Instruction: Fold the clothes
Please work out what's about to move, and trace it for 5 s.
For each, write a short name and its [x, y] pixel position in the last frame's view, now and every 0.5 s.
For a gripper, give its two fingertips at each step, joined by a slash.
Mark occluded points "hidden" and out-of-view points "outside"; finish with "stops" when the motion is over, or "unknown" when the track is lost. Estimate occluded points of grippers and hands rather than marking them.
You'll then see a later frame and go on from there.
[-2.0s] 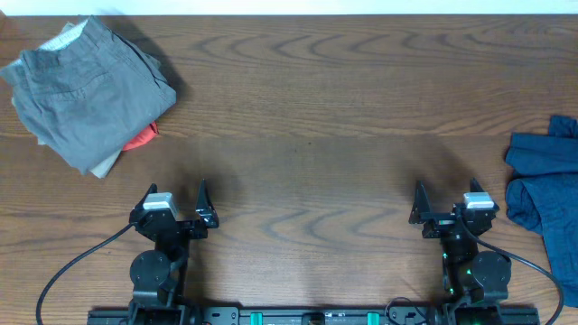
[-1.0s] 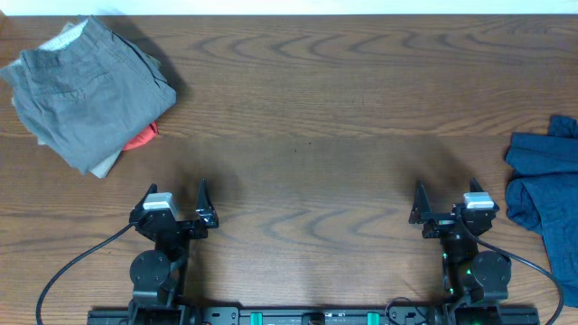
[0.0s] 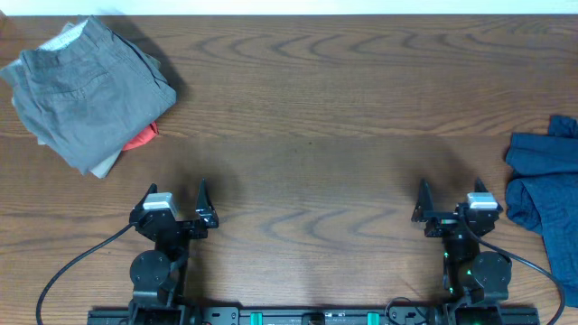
dark blue shorts: [555, 194] [555, 194] [555, 194] [555, 194] [555, 194] [514, 167] [409, 119] [351, 115] [397, 126] [442, 121] [448, 122]
robot's left gripper: [157, 184]/[204, 181] [161, 183]/[207, 182] [163, 175]/[210, 173] [166, 173]/[213, 172] [166, 173]/[213, 172] [164, 167]/[211, 166] stops
robot's right gripper: [423, 180]/[473, 179] [425, 181]/[473, 182] [440, 179]/[490, 186] [466, 180]/[508, 201] [506, 202]/[535, 231] [478, 166]/[478, 166] [412, 58]/[412, 58] [437, 75]/[437, 75] [457, 67]/[457, 67] [508, 64]/[508, 64] [512, 53]/[512, 53]

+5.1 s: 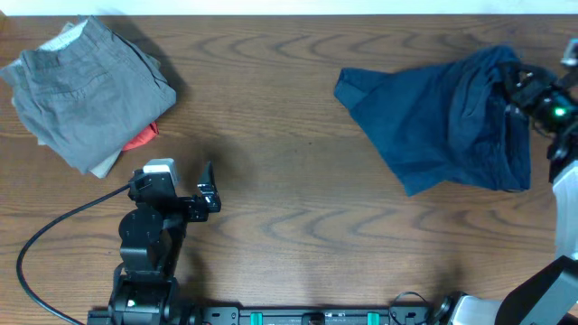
dark blue shorts: [450, 122] [464, 119] [438, 79] [315, 135] [315, 139] [311, 141] [303, 143] [294, 152] stops
robot's left gripper: [163, 164]/[211, 164] [164, 165]/[211, 164] [166, 165]/[212, 164] [166, 165]/[212, 164] [166, 166]/[213, 164] [167, 166]/[214, 165] [167, 166]/[214, 165] [167, 166]/[214, 165] [168, 167]/[214, 165] [189, 157]/[229, 155] [206, 150]/[243, 149]
robot's right gripper: [502, 62]/[502, 62] [563, 62]/[563, 62] [395, 72]/[395, 72] [343, 139]/[349, 119] [404, 100]/[429, 88] [385, 146]/[398, 141] [380, 153]/[380, 153] [250, 132]/[250, 131] [242, 132]/[253, 113] [354, 109]/[380, 100] [383, 113]/[411, 108]

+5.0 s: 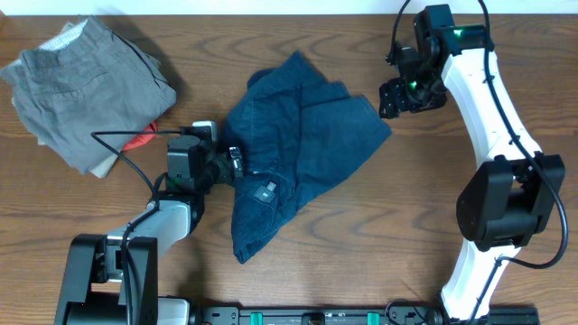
dark blue shorts: [293, 149] [293, 149] [289, 147] [331, 162] [325, 167] [326, 168] [326, 168] [337, 169] [366, 170] [372, 169] [374, 169]
robot's left gripper: [206, 150]/[243, 149] [233, 158]/[234, 158] [220, 140]/[221, 140] [198, 132]/[199, 132] [192, 114]/[200, 113] [203, 156]/[237, 148] [226, 172]/[260, 167] [228, 175]/[262, 170] [227, 173]/[260, 168] [226, 175]/[260, 170] [237, 193]/[272, 190]
robot's right gripper: [383, 113]/[411, 108] [378, 126]/[406, 121] [380, 132]/[380, 132] [476, 148]/[476, 148] [476, 183]/[481, 184] [442, 126]/[472, 134] [363, 112]/[389, 103] [391, 87]/[391, 87] [467, 84]/[467, 84] [463, 131]/[506, 136] [429, 176]/[470, 191]

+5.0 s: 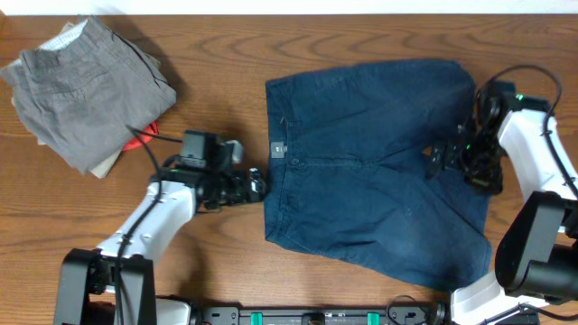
dark blue shorts: [374, 169] [376, 165] [378, 155] [376, 147] stops
robot's left gripper: [234, 192]/[269, 188] [266, 202]/[298, 205] [285, 166]/[312, 168] [260, 148]/[290, 145] [250, 204]/[285, 194] [273, 235]/[305, 219] [283, 232]/[301, 220] [289, 225]/[290, 225] [288, 225]/[289, 225] [286, 218]/[287, 217] [282, 209]/[283, 209]
robot's right gripper: [429, 174]/[471, 188] [421, 193]/[458, 211] [424, 138]/[450, 150] [411, 133]/[447, 147] [428, 184]/[466, 208] [431, 223]/[462, 256] [450, 229]/[476, 266] [459, 229]/[483, 267] [459, 230]/[477, 262] [468, 241]/[468, 241] [459, 248]/[466, 258]

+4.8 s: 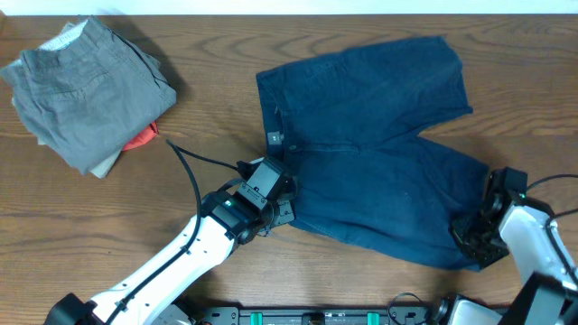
dark blue shorts: [375, 151] [374, 151] [372, 148] [369, 148] [354, 143] [354, 125] [334, 124] [331, 120] [330, 118] [336, 123] [322, 135]
robot's left gripper: [283, 208]/[284, 208] [280, 212]/[281, 212] [281, 211]/[282, 211] [277, 214]/[278, 214] [273, 201]/[274, 201] [253, 166]/[254, 166] [231, 123]/[232, 122] [208, 148]/[238, 125] [217, 144]/[248, 125] [252, 139]/[253, 139] [247, 140]/[247, 139]
robot's right gripper: [463, 248]/[464, 249] [458, 250]/[469, 269] [468, 248]/[472, 258] [461, 250]/[461, 250] [506, 186]/[506, 186] [488, 95]/[488, 95] [425, 62]/[425, 62] [389, 81]/[424, 94] [388, 102]/[423, 114] [385, 92]/[410, 96] [347, 128]/[347, 128]

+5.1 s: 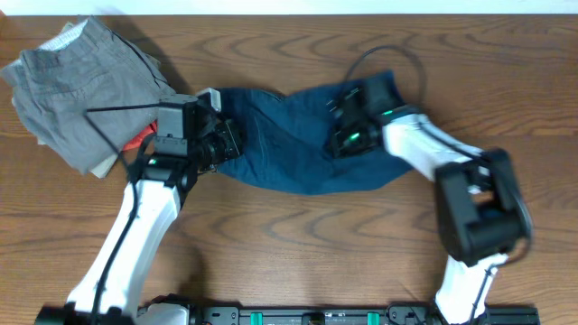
dark blue shorts: [318, 138] [307, 145] [307, 144] [307, 145] [307, 150] [316, 156] [327, 161] [327, 162] [327, 162] [331, 162] [155, 49]
robot's left gripper: [245, 133]/[246, 133] [242, 125]/[242, 124] [240, 123]/[241, 123] [258, 112]/[259, 112] [300, 117]/[301, 117] [314, 130]/[315, 130] [329, 150]/[341, 150] [281, 121]/[308, 121] [266, 149]/[293, 143] [298, 156]/[298, 156] [152, 33]/[154, 33]
robot's right gripper: [329, 144]/[329, 144] [275, 171]/[280, 169] [364, 121]/[372, 120] [359, 156]/[361, 156] [321, 181]/[323, 181] [350, 173]/[360, 172] [391, 153]/[401, 153] [395, 156]/[408, 156] [381, 150]/[394, 150] stops

